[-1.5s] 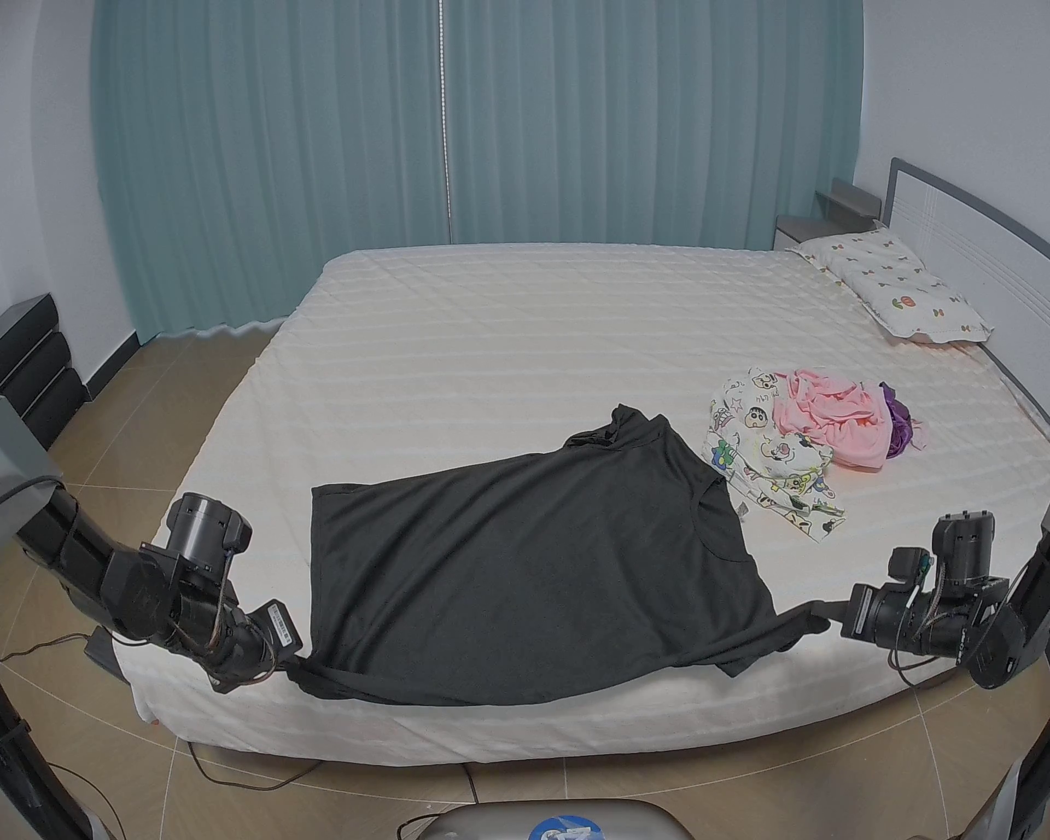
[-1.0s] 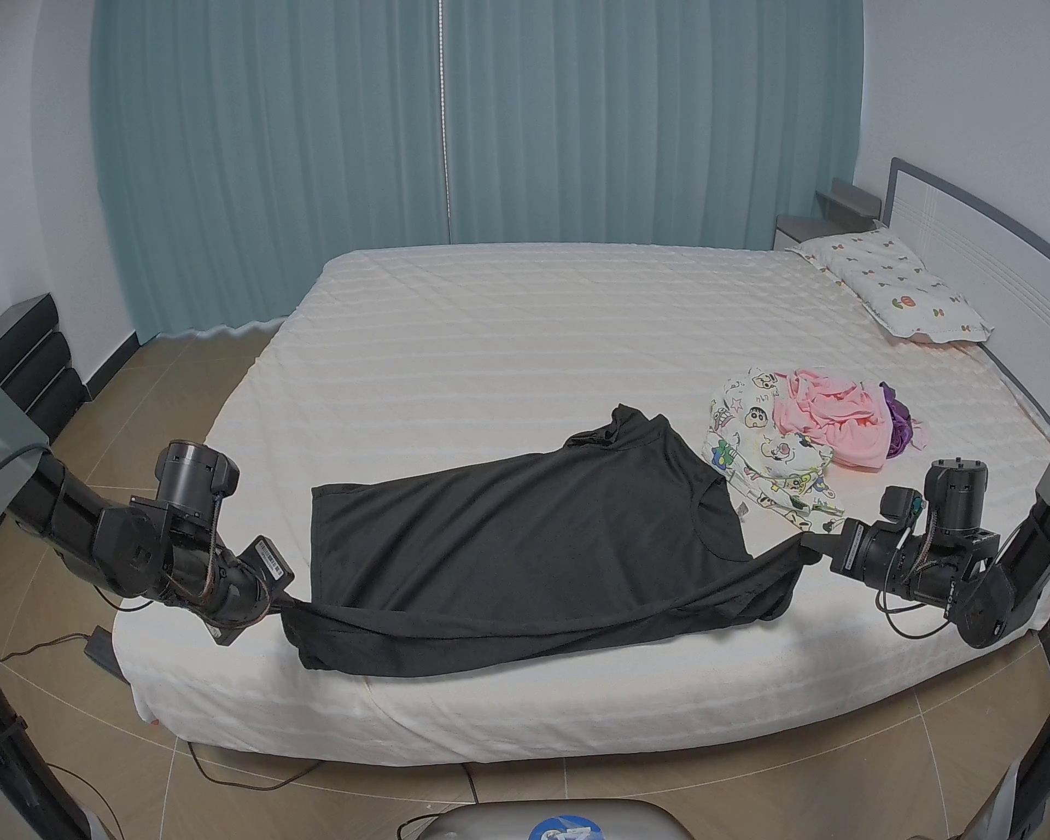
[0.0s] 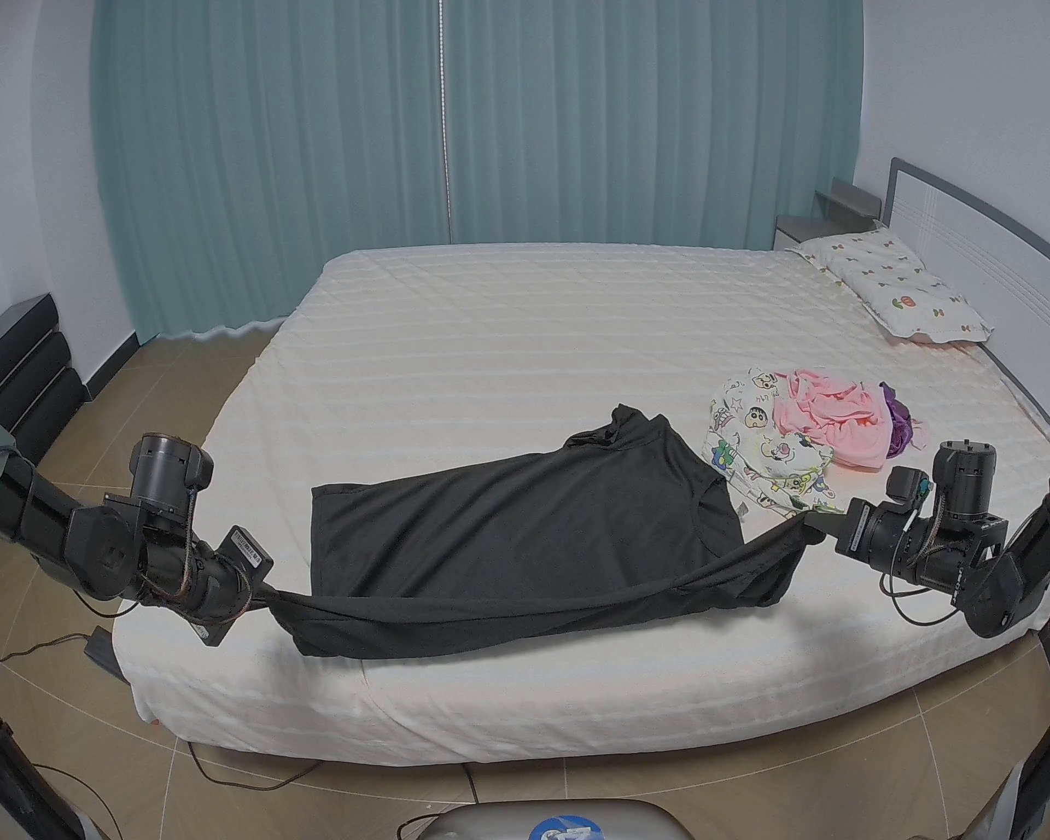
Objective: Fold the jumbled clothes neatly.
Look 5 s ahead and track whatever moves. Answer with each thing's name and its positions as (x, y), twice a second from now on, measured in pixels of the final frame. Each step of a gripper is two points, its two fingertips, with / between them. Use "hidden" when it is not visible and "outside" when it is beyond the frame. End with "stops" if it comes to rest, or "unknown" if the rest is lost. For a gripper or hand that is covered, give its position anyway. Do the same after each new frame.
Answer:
black T-shirt: (538, 550) (539, 565) (541, 580) stops
robot's left gripper: (274, 599)/(277, 595) (281, 596)/(284, 593) (287, 585)/(289, 582) (300, 598)/(302, 595) (305, 610)/(307, 607) (305, 613)/(308, 609) (305, 613)/(308, 610) (304, 614)/(307, 610) (292, 604)/(294, 600) (271, 613)/(273, 610) (267, 652)/(271, 650)
robot's right gripper: (810, 513)/(813, 514) (802, 512)/(804, 513) (780, 515)/(782, 516) (778, 543)/(780, 544) (774, 603)/(796, 615) (752, 570)/(796, 602) (731, 570)/(768, 596) (760, 575)/(762, 577) (779, 560)/(781, 561) (802, 565)/(804, 567) (822, 575)/(824, 576)

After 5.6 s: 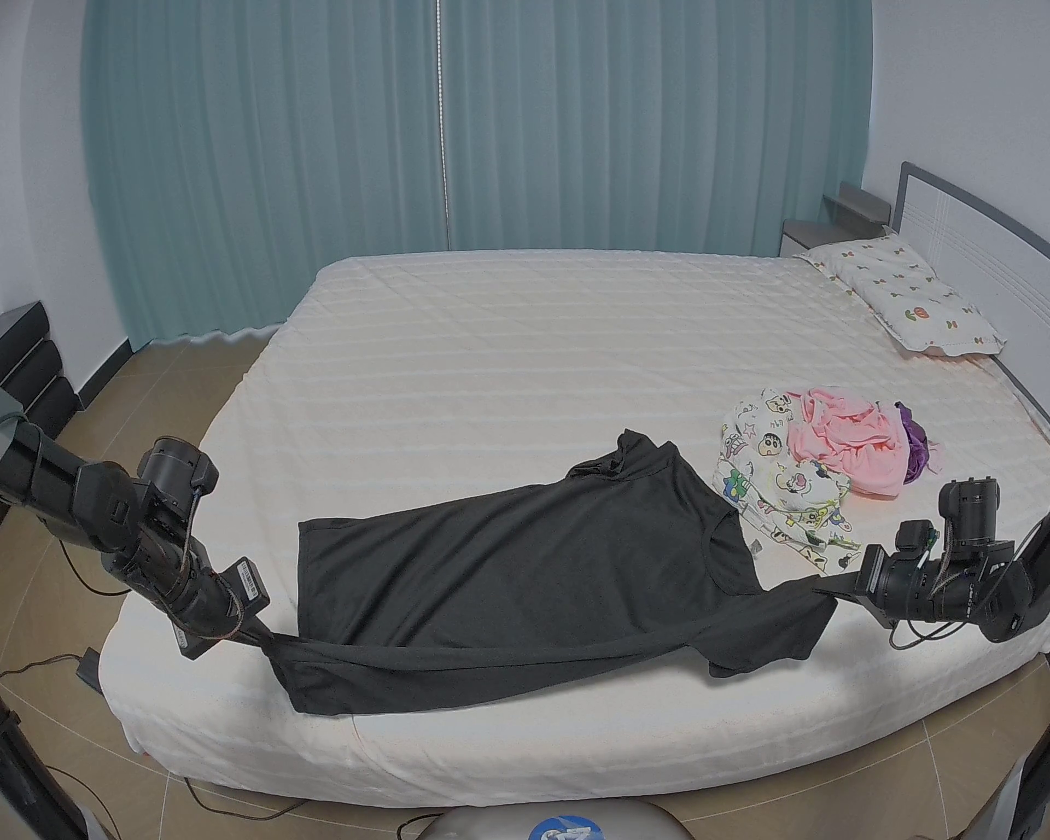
robot's left gripper: (268, 637)/(272, 634) (276, 602)/(279, 600) (264, 617)/(268, 615) (245, 627)/(249, 625) (250, 615)/(254, 613) (268, 594)/(271, 592) (291, 602)/(294, 599) (274, 624)/(330, 586) (273, 619)/(320, 561) stops
robot's right gripper: (818, 576)/(820, 578) (793, 556)/(795, 558) (799, 566)/(801, 568) (827, 611)/(829, 612) (815, 576)/(817, 577) (771, 547)/(774, 548) (748, 553)/(751, 554) (723, 536)/(761, 561) (749, 500)/(781, 553) (742, 518)/(774, 570) (740, 521)/(773, 571)

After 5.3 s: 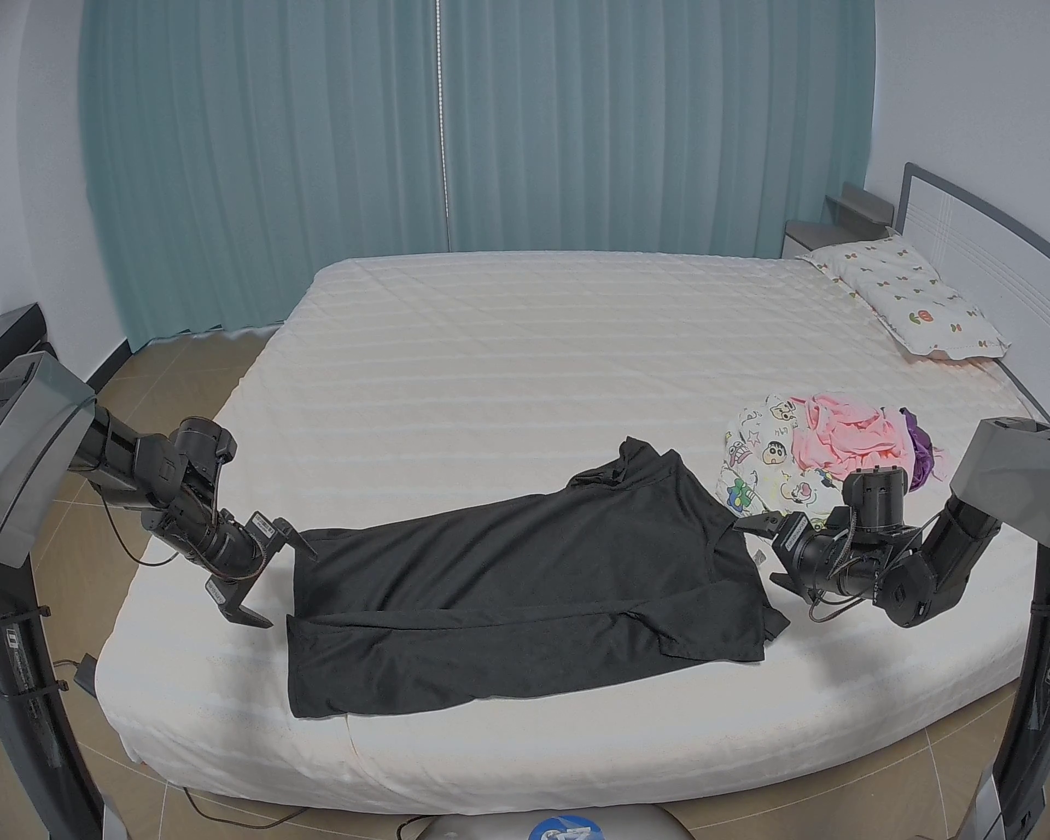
black T-shirt: (536, 594) (537, 609) (538, 622) (538, 622) (538, 622) (538, 622) (538, 622) (538, 622) (538, 622) (534, 617) (531, 613)
robot's left gripper: (272, 621)/(315, 559) (273, 621)/(317, 559) (274, 587)/(317, 526) (287, 541)/(333, 500) (288, 567)/(332, 531) (308, 555)/(311, 552) (305, 555)/(308, 552) (304, 559)/(308, 556) (303, 557)/(306, 554) (302, 551)/(305, 547) (286, 532)/(288, 528)
robot's right gripper: (739, 522)/(773, 571) (739, 524)/(773, 573) (738, 524)/(772, 573) (727, 539)/(765, 582) (720, 544)/(758, 587) (717, 517)/(755, 559) (690, 470)/(736, 495) (667, 467)/(714, 485) (664, 477)/(692, 488) (685, 467)/(687, 468) (699, 466)/(702, 468)

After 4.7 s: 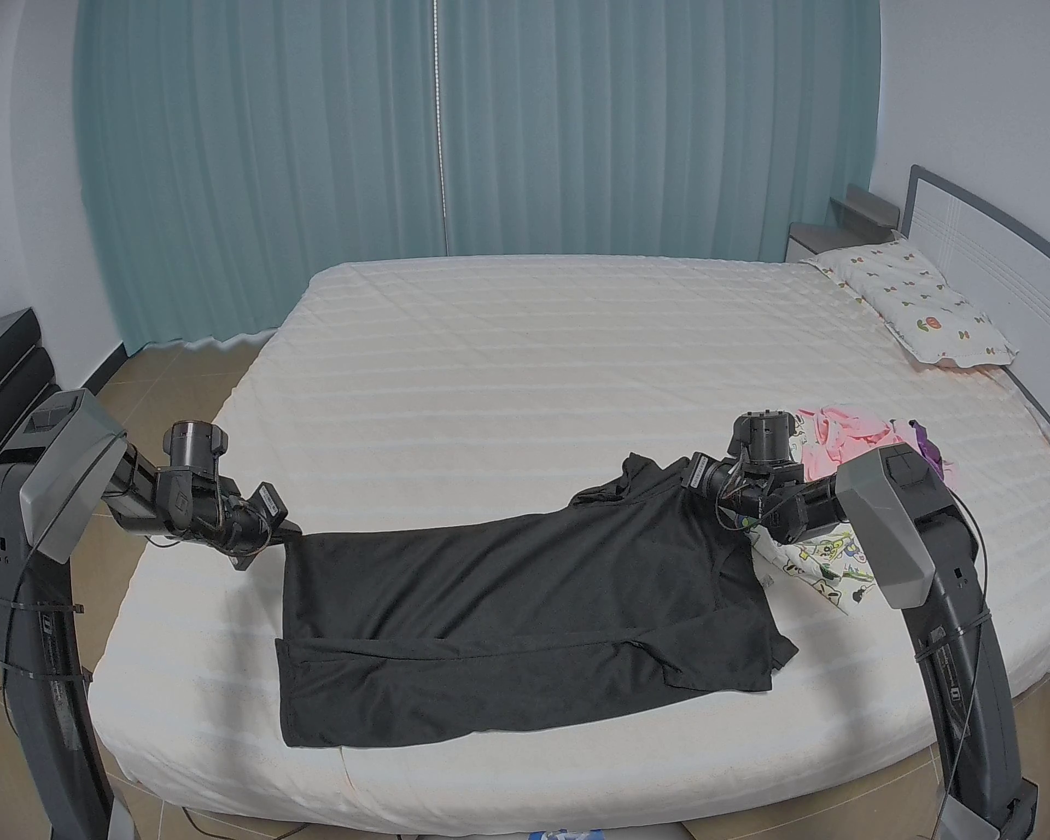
black T-shirt: (532, 615) (530, 612) (525, 607) (524, 605) (523, 602) (523, 600) (523, 603) (523, 619) (526, 636) stops
robot's left gripper: (295, 533)/(298, 530) (285, 532)/(287, 528) (271, 519)/(273, 515) (264, 510)/(266, 506) (256, 514)/(259, 511) (259, 504)/(262, 501) (258, 512)/(261, 509) (256, 537)/(260, 535) (259, 579)/(263, 577) (266, 624)/(274, 620) (245, 650)/(300, 625)
robot's right gripper: (688, 470)/(691, 471) (706, 463)/(709, 465) (710, 457)/(713, 459) (712, 455)/(714, 456) (722, 460)/(725, 461) (721, 447)/(724, 448) (728, 457)/(731, 459) (736, 490)/(739, 491) (737, 543)/(740, 543) (735, 580)/(738, 580) (730, 546)/(776, 558)

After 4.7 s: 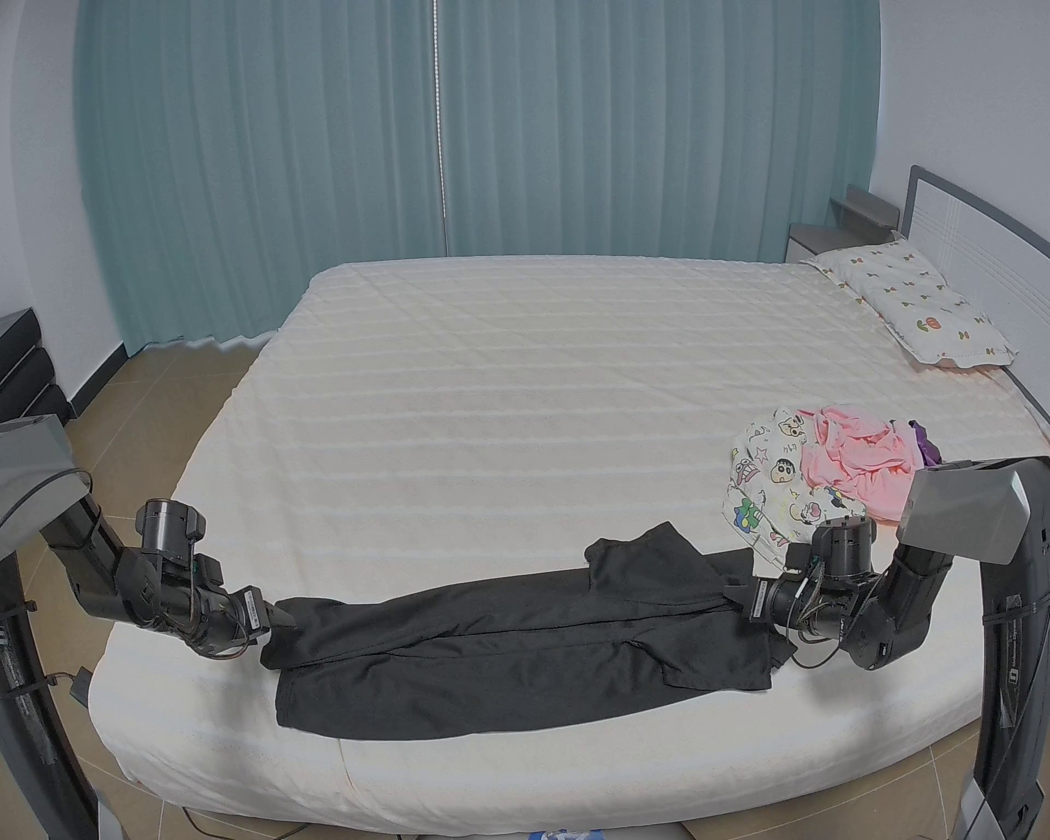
robot's left gripper: (252, 643)/(299, 624) (247, 632)/(294, 591) (272, 599)/(314, 548) (276, 607)/(318, 557) (276, 612)/(319, 562) (275, 623)/(319, 574) stops
robot's right gripper: (725, 581)/(750, 584) (729, 532)/(774, 549) (679, 531)/(727, 552) (677, 550)/(725, 570) (711, 568)/(713, 569) (725, 571)/(728, 572) (731, 597)/(733, 598) (737, 601)/(739, 602) (719, 586)/(765, 619) (696, 601)/(739, 657) (682, 593)/(727, 648)

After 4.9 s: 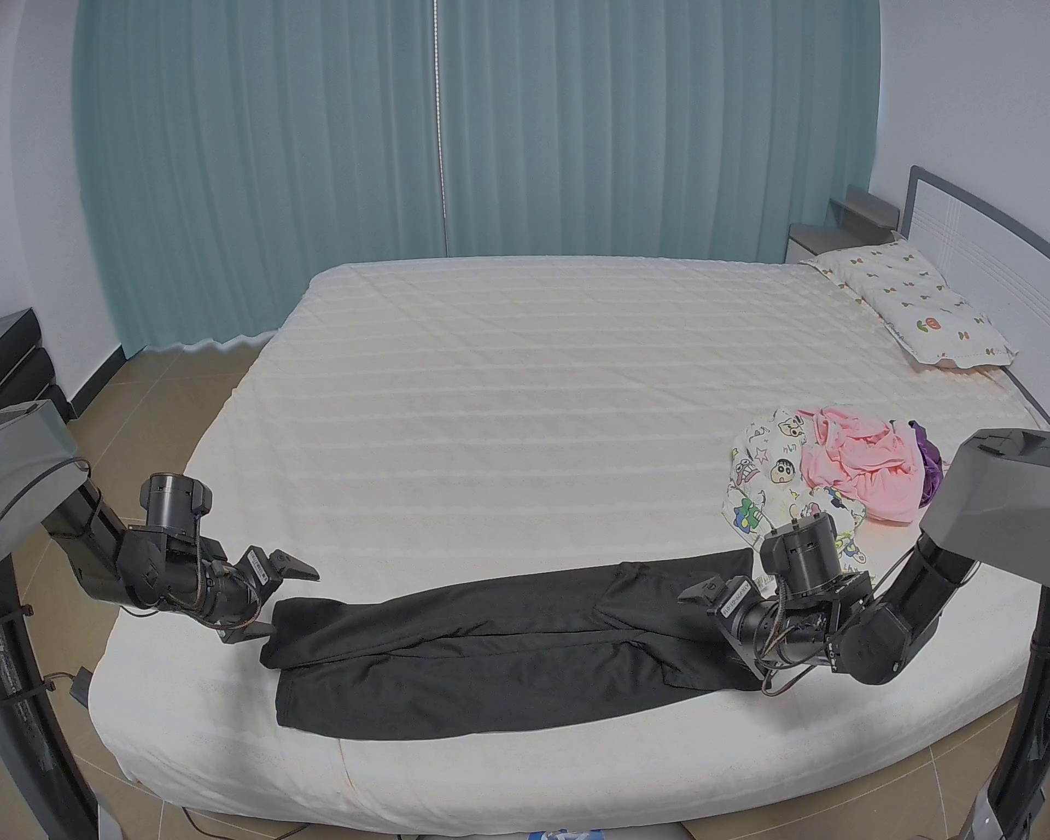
black T-shirt: (527, 648) (527, 648) (527, 648) (527, 648) (527, 648) (528, 647) (527, 629) (527, 621) (528, 629) (528, 637) (528, 640)
robot's left gripper: (275, 626)/(316, 575) (269, 622)/(311, 570) (237, 643)/(290, 602) (257, 679)/(315, 643) (271, 671)/(320, 637) (295, 642)/(298, 639) (284, 573)/(287, 570) (279, 506)/(282, 502) (280, 515)/(283, 511) (285, 575)/(289, 572) (282, 629)/(322, 597)
robot's right gripper: (683, 592)/(728, 648) (703, 625)/(706, 628) (710, 588)/(713, 591) (720, 574)/(722, 577) (720, 569)/(722, 572) (720, 565)/(723, 568) (733, 505)/(735, 508) (726, 443)/(728, 446) (726, 469)/(728, 472) (730, 551)/(733, 553) (701, 563)/(744, 592)

